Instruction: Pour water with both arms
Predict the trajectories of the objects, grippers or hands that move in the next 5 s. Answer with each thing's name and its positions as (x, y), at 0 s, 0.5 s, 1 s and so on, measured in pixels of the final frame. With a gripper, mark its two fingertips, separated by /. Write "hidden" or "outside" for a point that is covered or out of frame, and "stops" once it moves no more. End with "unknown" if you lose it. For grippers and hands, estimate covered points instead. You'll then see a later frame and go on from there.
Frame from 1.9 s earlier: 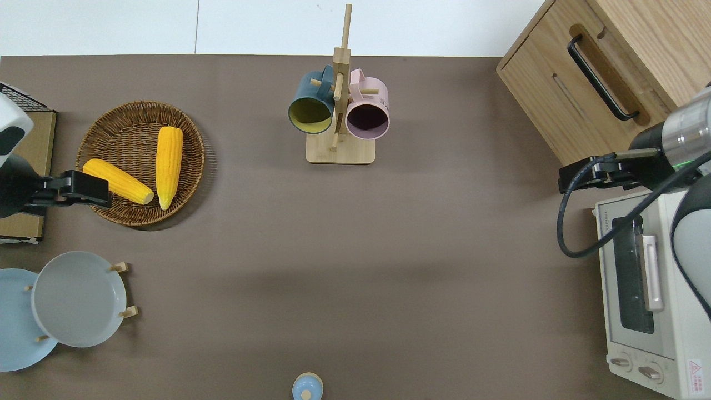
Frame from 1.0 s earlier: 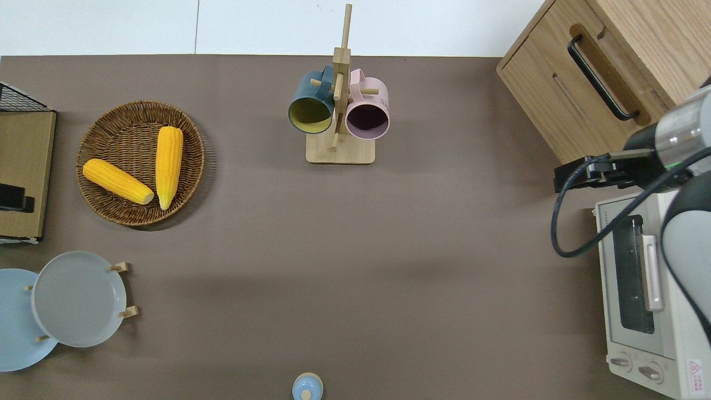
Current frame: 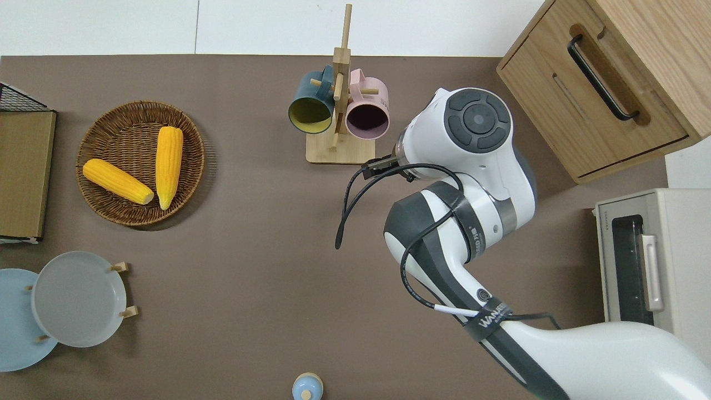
pink mug: (368, 111) (368, 110) (369, 108) (369, 106) (376, 100) (383, 94) (402, 104) (426, 151) (378, 207) (329, 229) (294, 234)
right gripper: (393, 154)/(416, 148) (387, 142)/(408, 138) (380, 130)/(401, 128) (375, 119)/(395, 119) (383, 114)/(398, 114) (391, 111)/(402, 110) (412, 119)/(423, 118) (438, 161)/(449, 160) (389, 213)/(400, 215) (340, 235)/(351, 238) (304, 242)/(315, 247)

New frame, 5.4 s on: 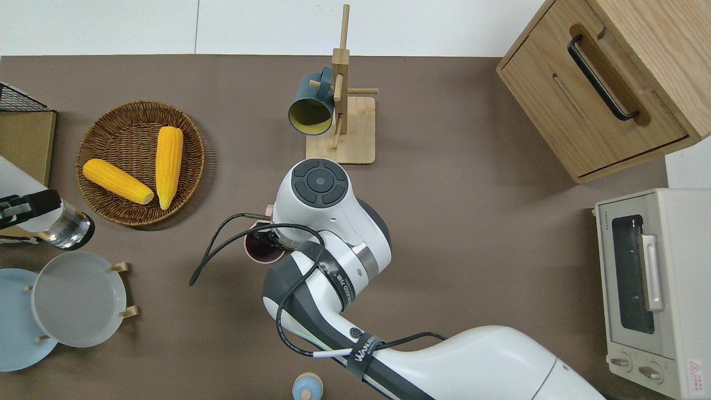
white and clear water bottle: (33, 204) (33, 204) (37, 204) (61, 210) (117, 229) (174, 248) (243, 284) (258, 290) (262, 281) (266, 274) (266, 270)
left gripper: (47, 228)/(58, 198) (47, 228)/(58, 198) (50, 228)/(63, 199) (76, 232)/(84, 209) (137, 246)/(128, 235) (198, 260)/(172, 262) (273, 297)/(219, 298) (286, 300)/(235, 300) (286, 283)/(243, 286) (289, 270)/(248, 276) (290, 265)/(247, 271)
right gripper: (276, 248)/(286, 253) (276, 235)/(292, 244) (285, 218)/(306, 228) (332, 200)/(350, 206) (422, 193)/(433, 189) (512, 185)/(517, 173) (585, 183)/(585, 166) stops

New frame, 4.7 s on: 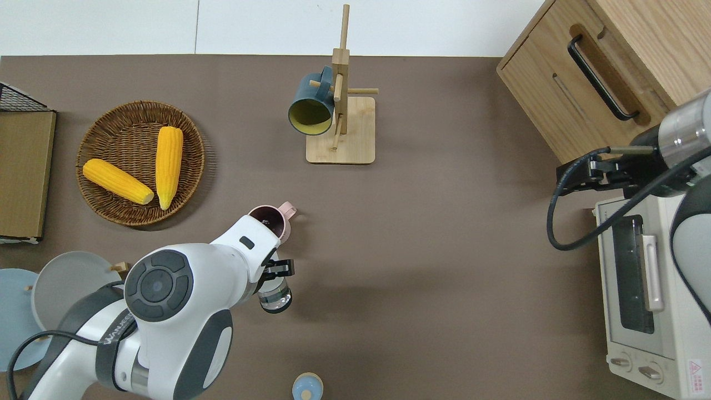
white and clear water bottle: (268, 272) (266, 269) (264, 270) (261, 269) (258, 265) (257, 265) (259, 266) (259, 268) (260, 269) (252, 275) (220, 257)
left gripper: (291, 267)/(249, 273) (290, 264)/(247, 270) (289, 264)/(246, 271) (287, 264)/(244, 271) (284, 261)/(240, 267) (284, 261)/(241, 267) (285, 261)/(242, 268) (286, 262)/(243, 269) (287, 262)/(243, 270) (281, 271)/(237, 281) (251, 253)/(211, 269)

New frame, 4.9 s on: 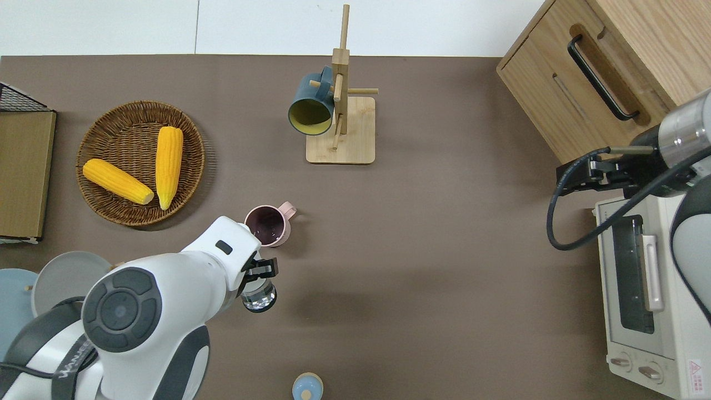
white and clear water bottle: (243, 271) (156, 219) (56, 168) hidden hidden hidden hidden hidden hidden hidden hidden
left gripper: (274, 267)/(232, 280) (186, 217)/(152, 238) (90, 167)/(69, 196) outside outside outside outside outside outside outside outside

